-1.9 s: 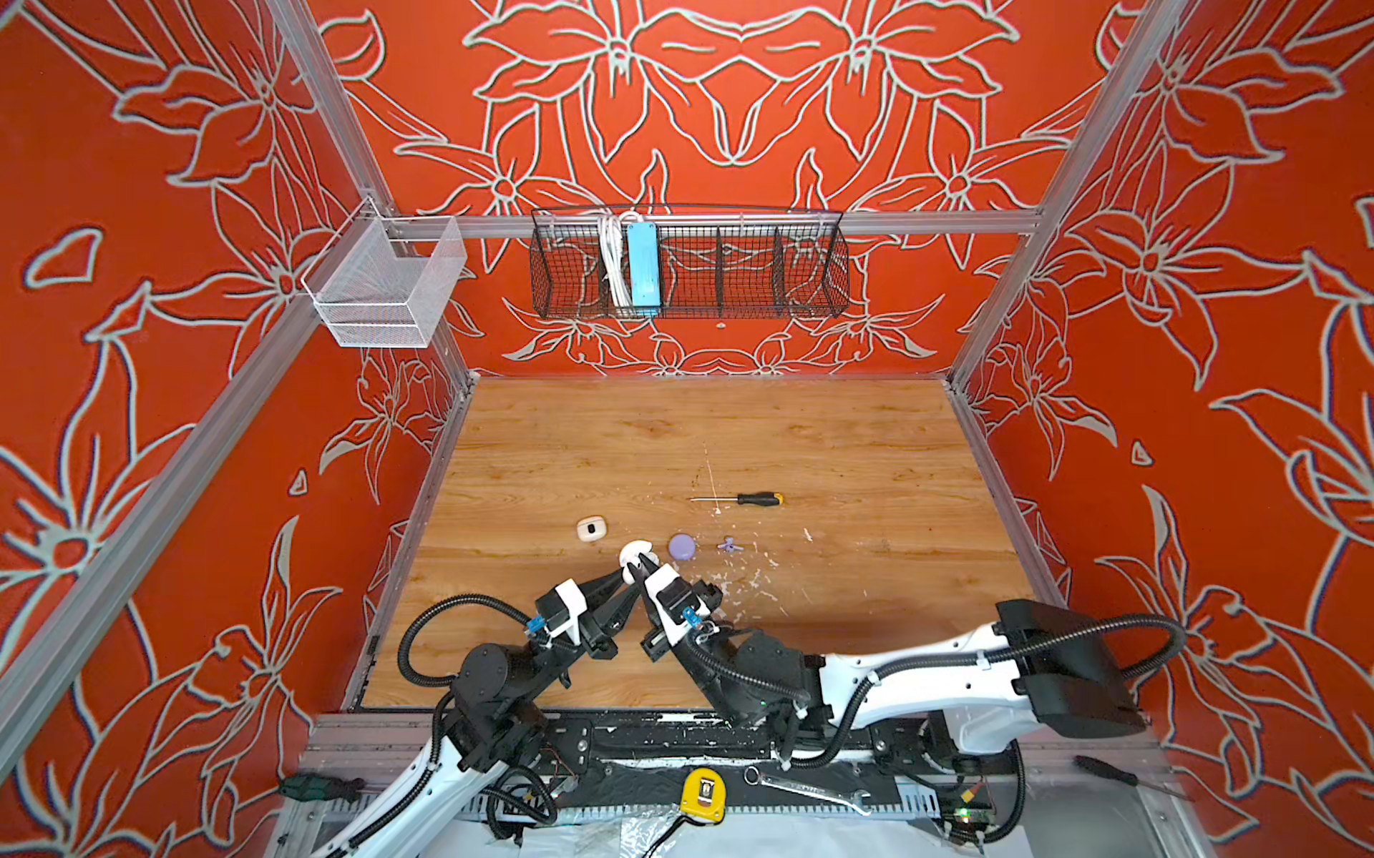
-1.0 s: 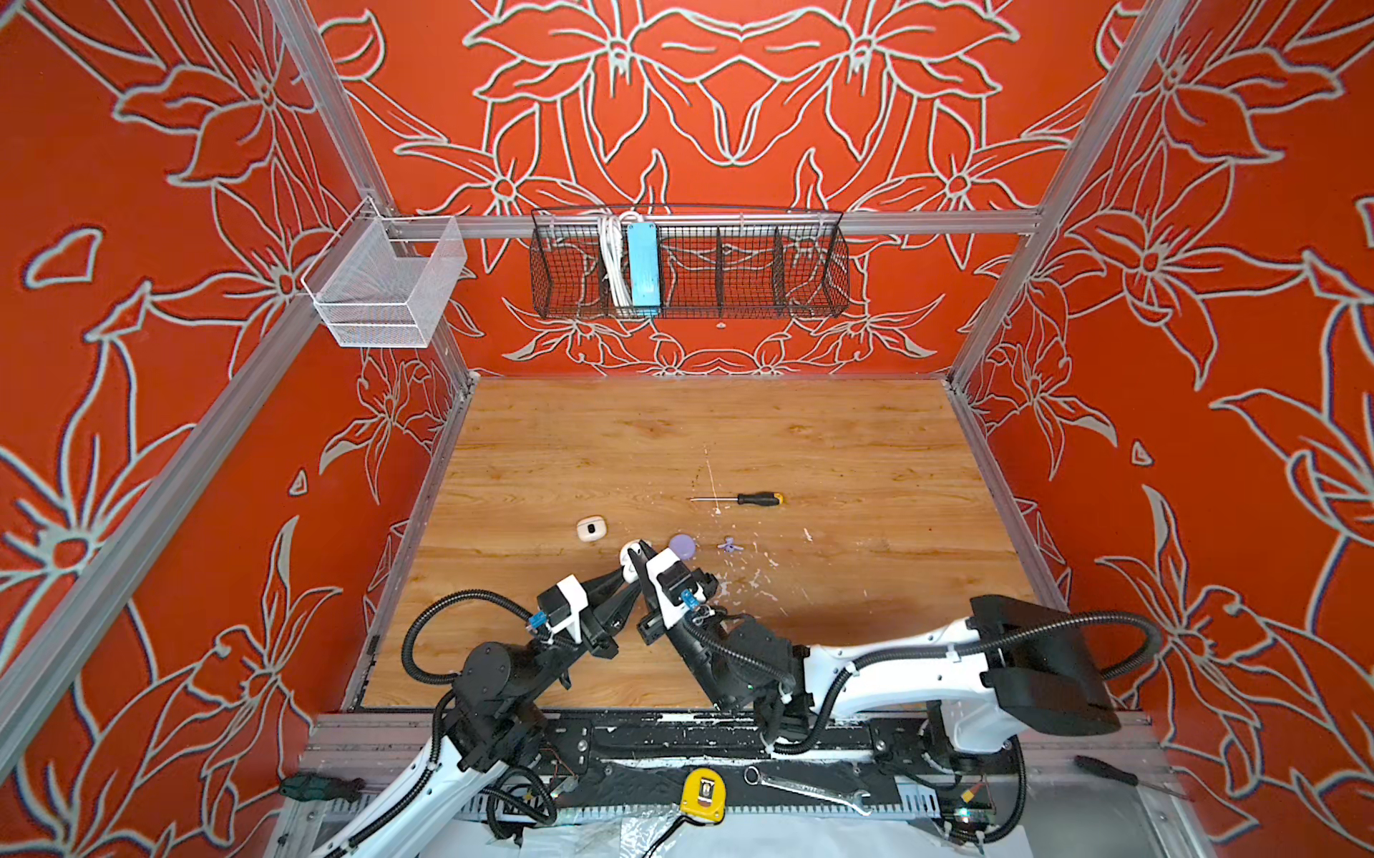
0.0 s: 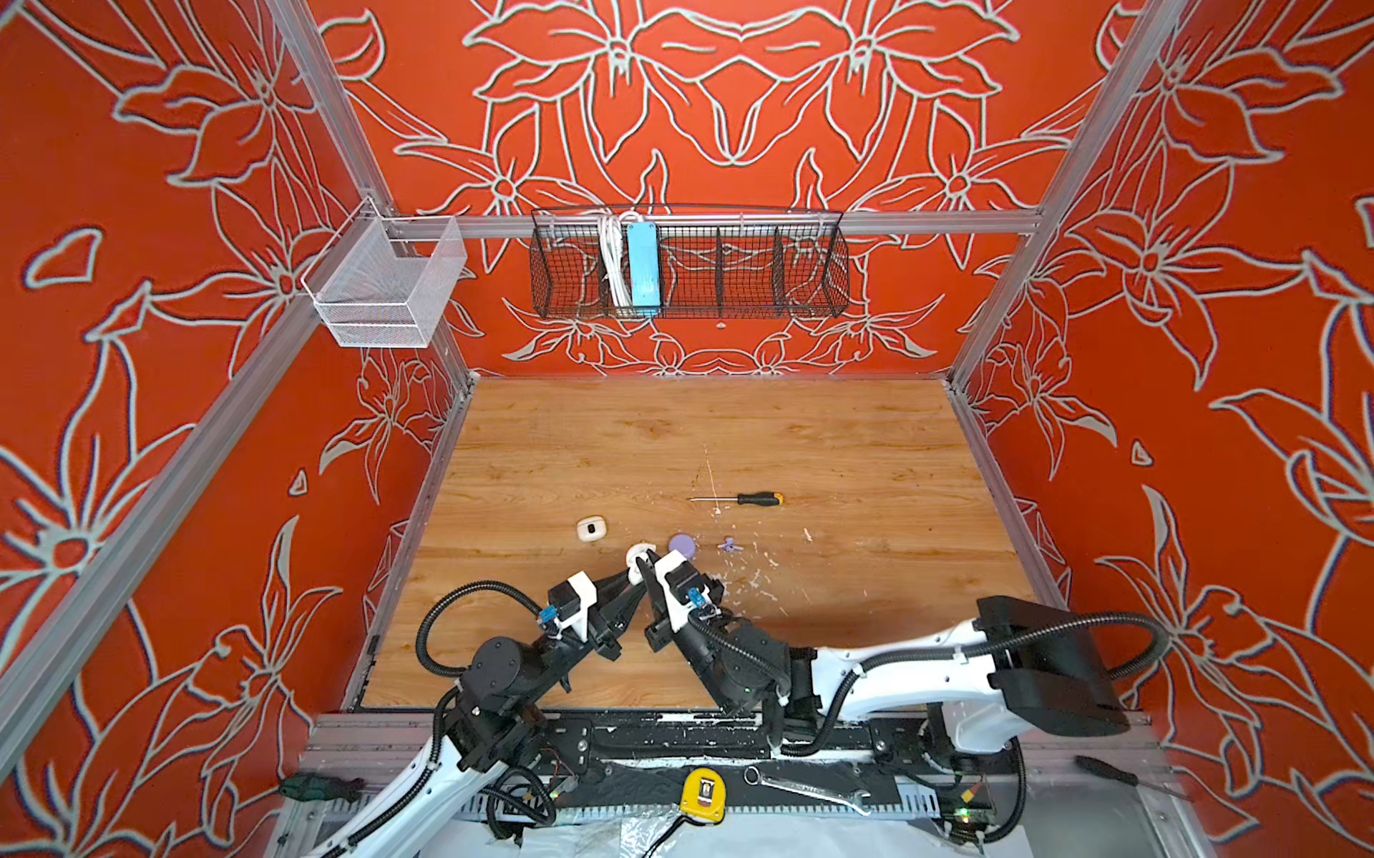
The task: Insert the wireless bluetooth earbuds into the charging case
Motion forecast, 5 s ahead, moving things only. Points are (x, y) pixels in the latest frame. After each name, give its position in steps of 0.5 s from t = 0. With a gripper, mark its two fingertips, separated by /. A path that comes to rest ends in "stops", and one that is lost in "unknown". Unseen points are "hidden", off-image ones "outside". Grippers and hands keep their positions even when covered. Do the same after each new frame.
white charging case: (640, 560) (638, 557) (636, 554) (638, 558) (640, 562) (642, 562) (648, 566) (676, 584) (697, 606) (700, 613) (672, 572)
left gripper: (629, 566)/(644, 579) (626, 564)/(642, 577) (623, 562)/(640, 575) (626, 565)/(644, 577) (629, 568)/(649, 579) (631, 568)/(650, 579) (637, 572)/(653, 583) (665, 588)/(679, 602) (685, 607)/(696, 623) (687, 610)/(697, 628) (662, 570)/(675, 584)
right gripper: (638, 562)/(646, 558) (637, 568)/(646, 562) (636, 574)/(646, 565) (653, 572)/(663, 565) (666, 571)/(677, 566) (650, 580)/(661, 574) (651, 568)/(662, 560) (709, 533)/(720, 517) (712, 549)/(724, 515) (703, 577)/(712, 532) (722, 573)/(742, 544)

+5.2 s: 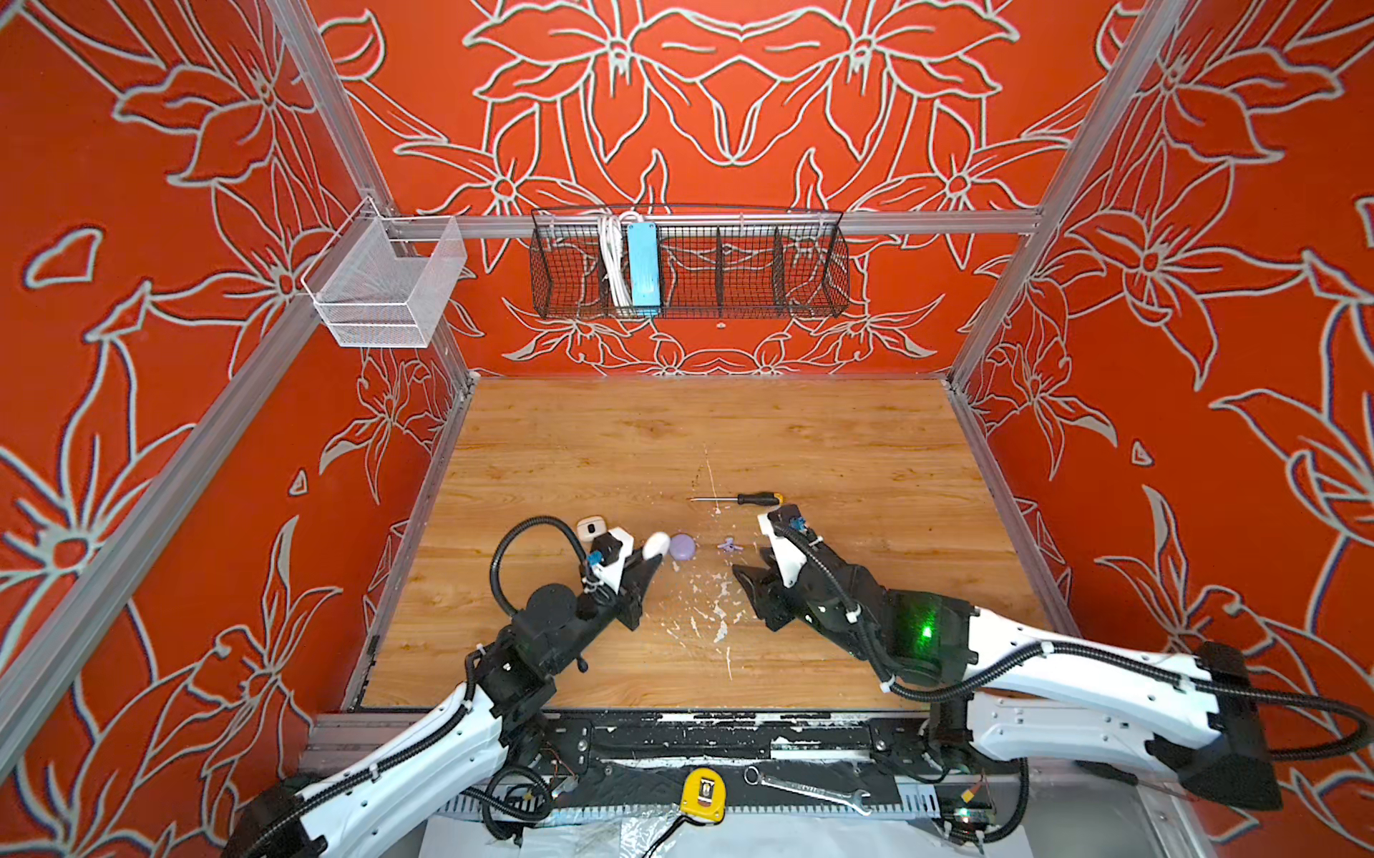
white charging case: (655, 545) (608, 521) (618, 536) (627, 547) stops
left gripper: (646, 545)/(661, 558) (599, 526)/(616, 532) (611, 531)/(624, 546) (621, 535)/(632, 558) (623, 527)/(633, 552) (613, 523)/(623, 552) stops
right gripper: (732, 566)/(762, 549) (749, 575)/(769, 562) (715, 575)/(734, 561) (679, 573)/(701, 557) (667, 568)/(693, 552) stops

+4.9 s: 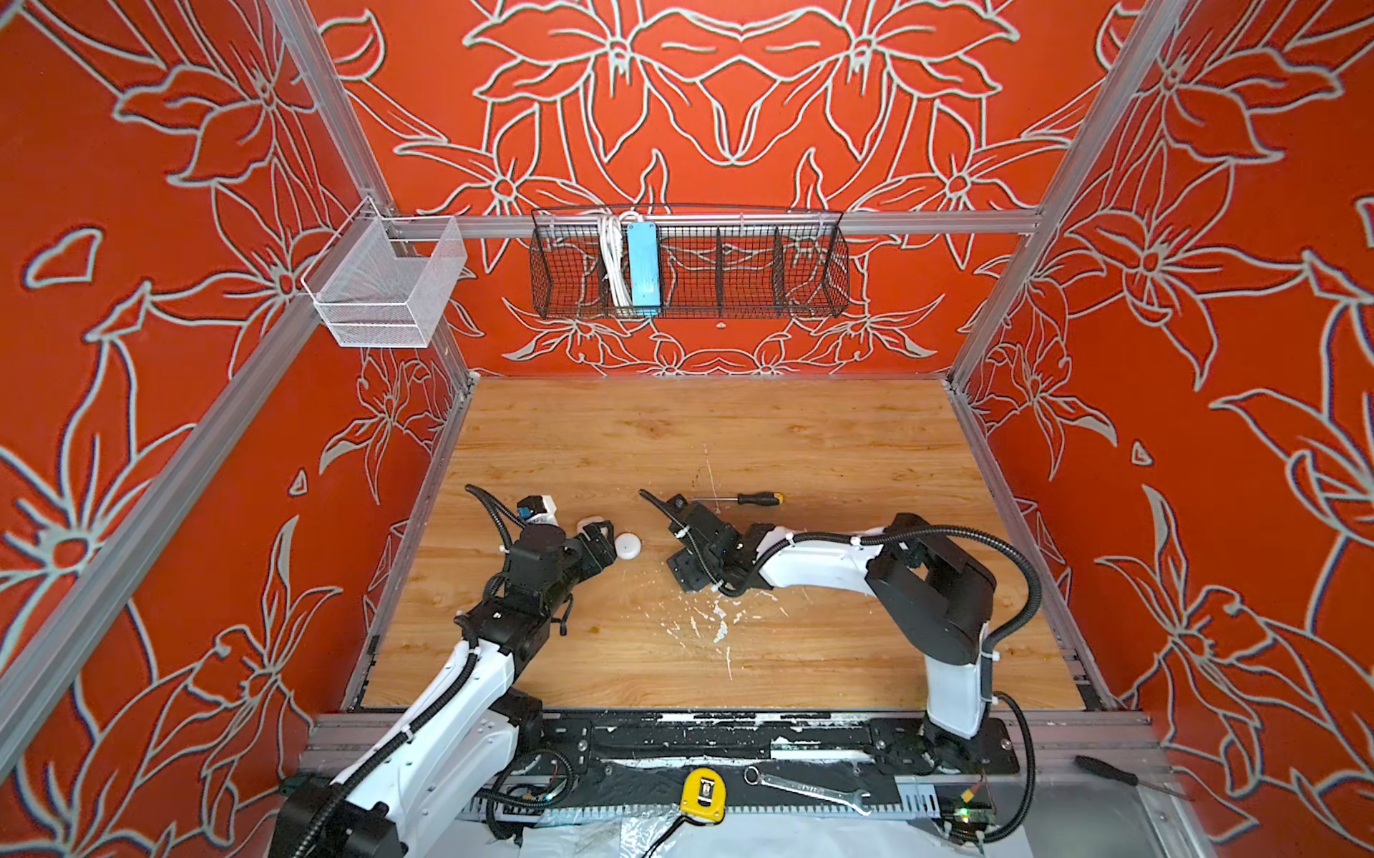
purple charging case: hidden hidden hidden hidden (698, 542) (689, 545) (684, 545) (672, 553) (670, 551) (672, 540) (672, 524)
left gripper: (608, 523)/(616, 553) (608, 522)/(616, 553) (610, 523)/(617, 555) (626, 527)/(639, 549) (645, 534)/(664, 550) (658, 543)/(676, 566) (666, 547)/(676, 566) (666, 543)/(678, 566) (666, 545)/(678, 562) (664, 537)/(679, 553) (662, 524)/(680, 537)
right gripper: (670, 560)/(696, 551) (670, 556)/(694, 549) (670, 556)/(693, 549) (682, 553)/(702, 541) (693, 553)/(705, 531) (691, 558)/(693, 530) (686, 558)/(688, 528) (676, 566)/(672, 538) (674, 564)/(670, 534) (691, 547)/(695, 519) (716, 522)/(733, 501)

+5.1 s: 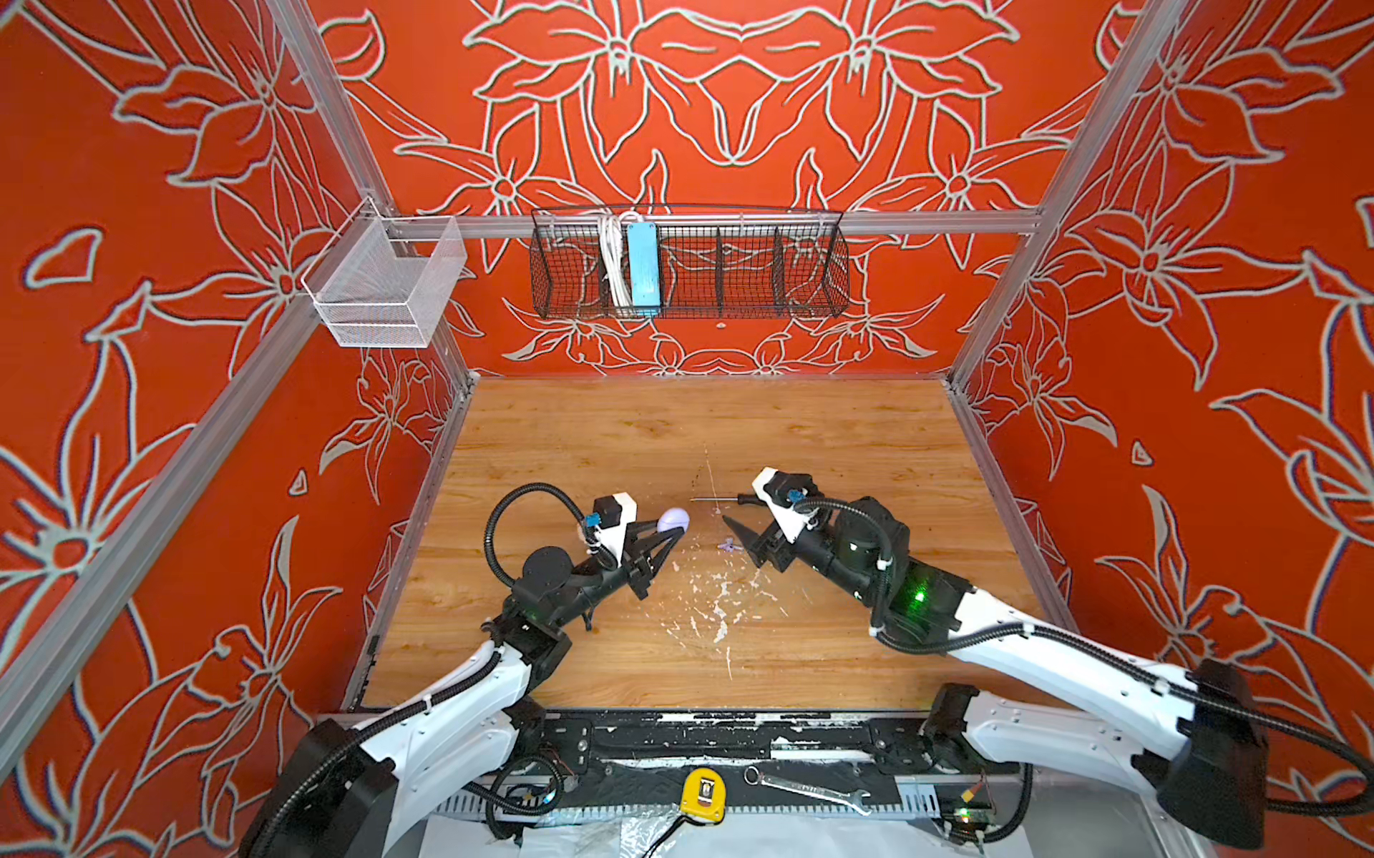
purple charging case: (672, 521) (693, 545) (706, 556) (708, 555) (706, 553) (702, 551) (693, 547) stops
left gripper: (661, 521)/(681, 534) (683, 541)/(700, 558) (693, 550)/(710, 568) (697, 553)/(714, 570) (695, 553)/(712, 570) (689, 551)/(708, 568) (681, 549)/(700, 564) stops
right gripper: (721, 517)/(741, 498) (715, 566)/(732, 517) (715, 565)/(727, 518) (719, 551)/(733, 507) (726, 535)/(739, 500) (734, 521)/(741, 500) (726, 545)/(739, 551) (721, 547)/(734, 556) stops

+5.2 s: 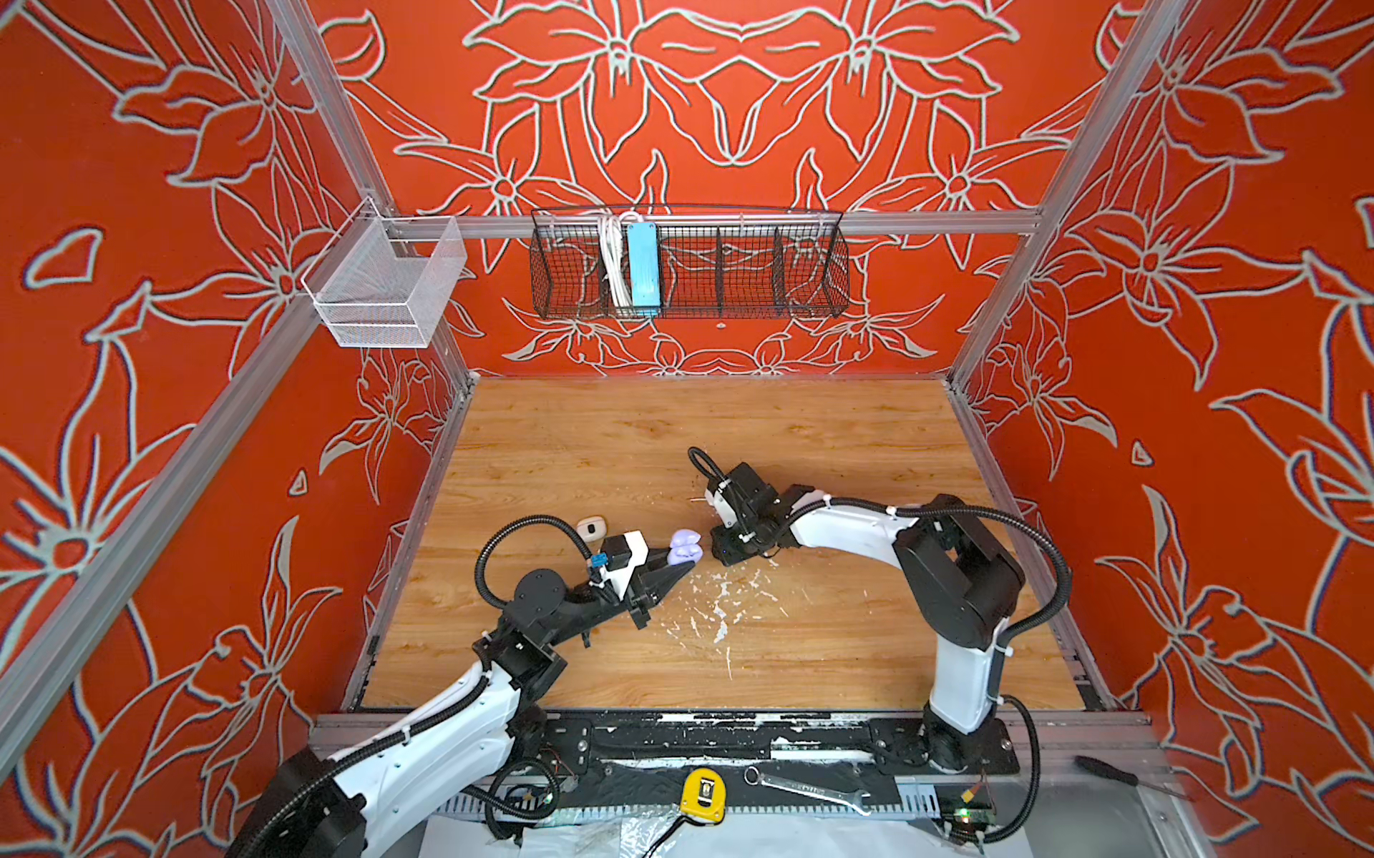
purple charging case: (685, 547) (685, 547) (685, 547) (684, 548) (676, 551) (664, 553) (661, 569) stops
left gripper: (672, 549)/(693, 564) (672, 549)/(693, 564) (673, 549)/(693, 564) (672, 550)/(692, 565) (663, 553)/(683, 568) (651, 557)/(670, 570) (648, 573)/(668, 588) stops
right gripper: (719, 553)/(728, 558) (721, 556)/(728, 558) (735, 557)/(742, 561) (752, 564)/(759, 567) (731, 569)/(739, 568) (684, 570)/(692, 565) (667, 569)/(676, 563) stops

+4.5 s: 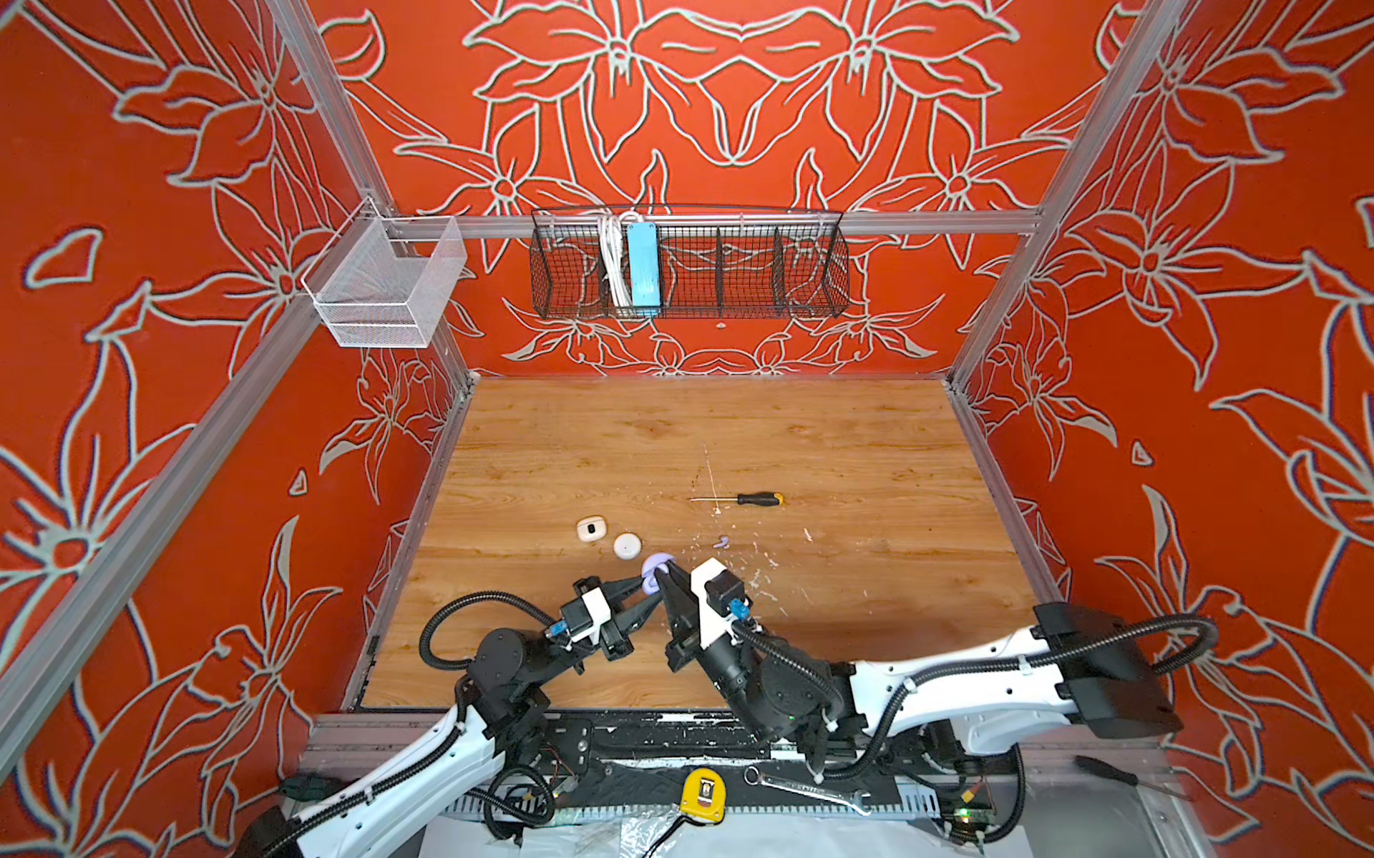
right gripper: (655, 571)/(666, 564) (657, 571)/(668, 564) (654, 576)/(664, 569) (645, 596)/(662, 578) (689, 567)/(714, 549) (724, 556)/(742, 546) (711, 554)/(729, 547) stops

